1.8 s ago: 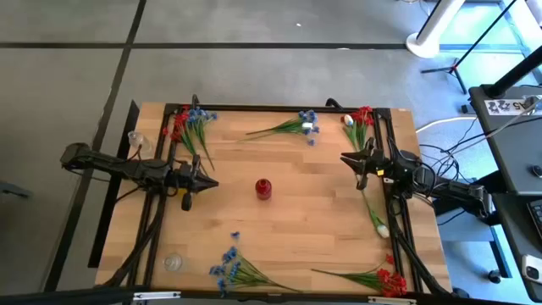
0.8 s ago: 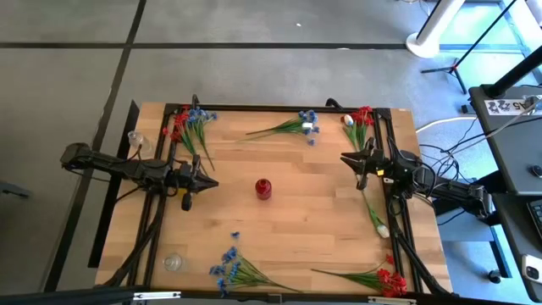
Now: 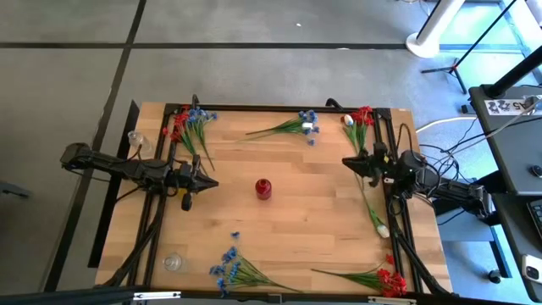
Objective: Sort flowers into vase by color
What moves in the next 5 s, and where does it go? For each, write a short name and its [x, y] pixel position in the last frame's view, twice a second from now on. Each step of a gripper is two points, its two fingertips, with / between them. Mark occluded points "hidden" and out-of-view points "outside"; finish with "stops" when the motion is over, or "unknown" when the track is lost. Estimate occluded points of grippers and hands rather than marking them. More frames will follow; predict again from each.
white tulip: [369, 205] [369, 205] [369, 205] [369, 205] [369, 205] [348, 197] [310, 185] [272, 176] [263, 178] stops
robot's left gripper: [218, 185]/[218, 186] [218, 185]/[218, 186] [218, 185]/[218, 185] [219, 184]/[218, 185] [217, 174]/[217, 175] [187, 152]/[186, 152] [214, 152]/[214, 153] [246, 155]/[246, 156] [242, 160]/[242, 161] [254, 159]/[254, 160] [258, 161]/[257, 167]
robot's right gripper: [342, 162]/[341, 161] [340, 149]/[340, 148] [354, 181]/[355, 181] [363, 203]/[373, 199] [368, 208]/[374, 204] [357, 201]/[357, 201] [304, 190]/[304, 189] [261, 174]/[261, 174] stops

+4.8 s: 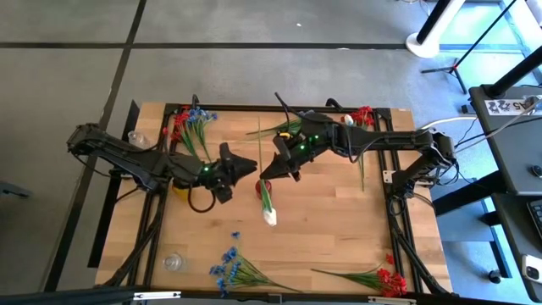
white tulip: [264, 179] [264, 179] [262, 178] [249, 163] [244, 157] [244, 161] [246, 168] [247, 173] stops
robot's left gripper: [257, 163]/[257, 168] [266, 159]/[265, 165] [267, 160]/[267, 160] [255, 166]/[255, 166] [255, 159]/[255, 159] [263, 165]/[263, 165] [257, 172]/[257, 180] [245, 171]/[244, 180] [238, 164]/[238, 173] [220, 169]/[221, 178] [218, 167]/[220, 175]
robot's right gripper: [260, 177]/[260, 177] [259, 175]/[259, 175] [255, 167]/[257, 169] [253, 135]/[253, 137] [260, 131]/[260, 130] [264, 141]/[265, 138] [291, 132]/[296, 127] [335, 139]/[345, 137] [342, 132]/[352, 131] [347, 133]/[357, 133] [348, 132]/[350, 132]

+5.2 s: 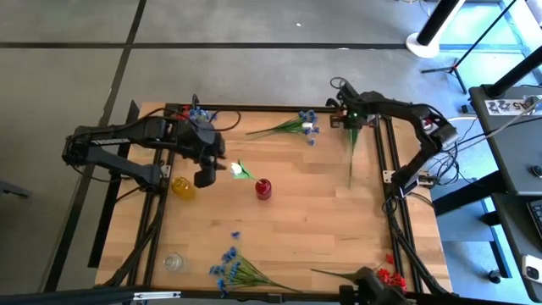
white tulip: [351, 146] [326, 141] [311, 147] [340, 187] [352, 206] [352, 209] [349, 210] [347, 210] [346, 210] [349, 216] [350, 218]
red flower bunch: [355, 135] [324, 130] [305, 136] [330, 175] [342, 191] [342, 187] [340, 190] [337, 193] [336, 193] [339, 197] [340, 198]
robot's left gripper: [227, 159]/[227, 168] [234, 146]/[234, 155] [234, 146]/[234, 156] [233, 156]/[235, 164] [229, 169]/[230, 177] [234, 181]/[235, 189] [241, 182]/[241, 190] [244, 171]/[246, 179] [245, 163]/[247, 172] stops
robot's right gripper: [348, 127]/[348, 127] [321, 116]/[321, 116] [301, 125]/[301, 125] [332, 173]/[333, 173] [345, 205]/[353, 202] [350, 208]/[355, 204] [345, 210]/[349, 207] [345, 212]/[349, 208] [344, 211]/[348, 207] [348, 220]/[351, 216] [348, 220]/[351, 216]

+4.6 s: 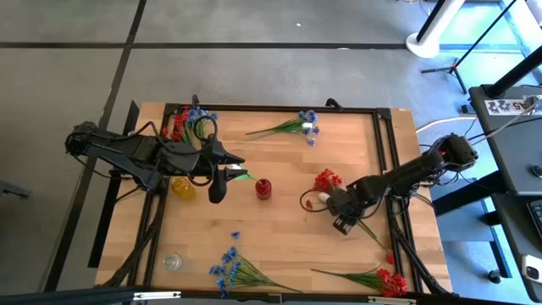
white tulip: [350, 218] [350, 218] [348, 221] [306, 193] [277, 173] [274, 171] [273, 171] [277, 169] [280, 167] stops
white tulip: [280, 131] [280, 131] [280, 131] [280, 131] [280, 131] [280, 131] [280, 131] [280, 131] [280, 131] [280, 131] [277, 121]
blue flower bunch: [291, 126] [291, 126] [291, 126] [291, 126] [291, 126] [291, 126] [291, 126] [291, 126] [291, 126] [291, 126] [284, 117]
robot's left gripper: [245, 162]/[247, 171] [245, 162]/[247, 171] [244, 160]/[246, 169] [214, 129]/[215, 138] [218, 146]/[216, 156] [218, 146]/[217, 156] [216, 146]/[218, 153] [226, 132]/[230, 137] [238, 138]/[242, 142] [240, 138]/[243, 141] [243, 139]/[243, 139]
robot's right gripper: [347, 223]/[350, 218] [346, 220]/[350, 216] [346, 213]/[346, 213] [311, 224]/[311, 223] [274, 144]/[274, 144] [264, 155]/[264, 154] [267, 176]/[268, 166] [284, 170]/[287, 154] [288, 173]/[292, 157] [283, 164]/[290, 149] [277, 165]/[284, 150]

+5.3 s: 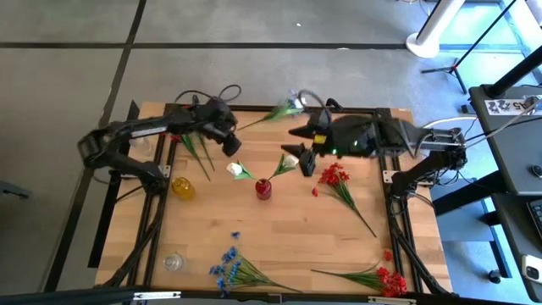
white tulip: [274, 114] [293, 84] [287, 62] [288, 73] [288, 80] [279, 107] [274, 148] [273, 171] [268, 167] [264, 173] [268, 162]
blue flower bunch: [280, 111] [280, 118] [282, 126] stops
robot's left gripper: [241, 145]/[241, 145] [248, 135]/[248, 135] [251, 130]/[250, 130] [252, 138]/[252, 139] [244, 139]/[244, 142] [209, 144]/[206, 152] [187, 143]/[181, 152] [198, 168]/[191, 177] [197, 180]/[189, 188] [194, 182]/[186, 189] [199, 174]/[192, 182]
robot's right gripper: [281, 147]/[289, 134] [285, 116]/[295, 107] [274, 79]/[280, 72] [277, 73]/[281, 68] [279, 71]/[279, 71] [264, 96]/[264, 96] [265, 165]/[265, 164] [258, 162]/[258, 162] [263, 161]/[263, 160] [256, 172]/[256, 172] [260, 154]/[260, 154]

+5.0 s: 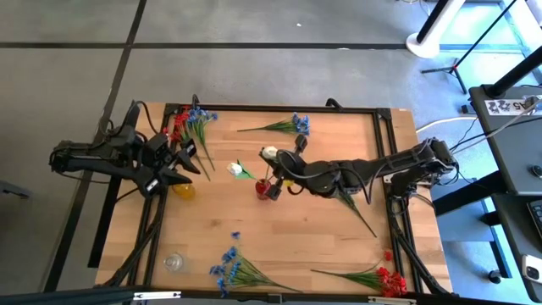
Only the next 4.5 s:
white tulip: [268, 162] [266, 169] [271, 171] [277, 168] [280, 164] stops
red flower bunch: [186, 138] [186, 138] [186, 138] [186, 138] [186, 138] [186, 138] [186, 138] [187, 138] [191, 133] [199, 121]
blue flower bunch: [200, 131] [200, 131] [200, 131] [200, 131] [200, 131] [200, 131] [200, 131] [200, 131] [203, 131] [211, 132]
robot's left gripper: [199, 174]/[192, 182] [201, 175]/[193, 182] [211, 159]/[207, 165] [218, 127]/[222, 131] [202, 113]/[209, 114] [194, 121]/[201, 121] [188, 131]/[195, 129] [188, 144]/[193, 140] [189, 143]/[192, 141] [203, 117]/[203, 117]
robot's right gripper: [260, 154]/[260, 154] [256, 161]/[257, 160] [258, 179]/[262, 168] [269, 174]/[276, 154] [283, 141]/[292, 118] [285, 130]/[294, 109] [292, 128]/[298, 107] [299, 138]/[304, 117] [300, 139]/[305, 118] [314, 138]/[317, 116]

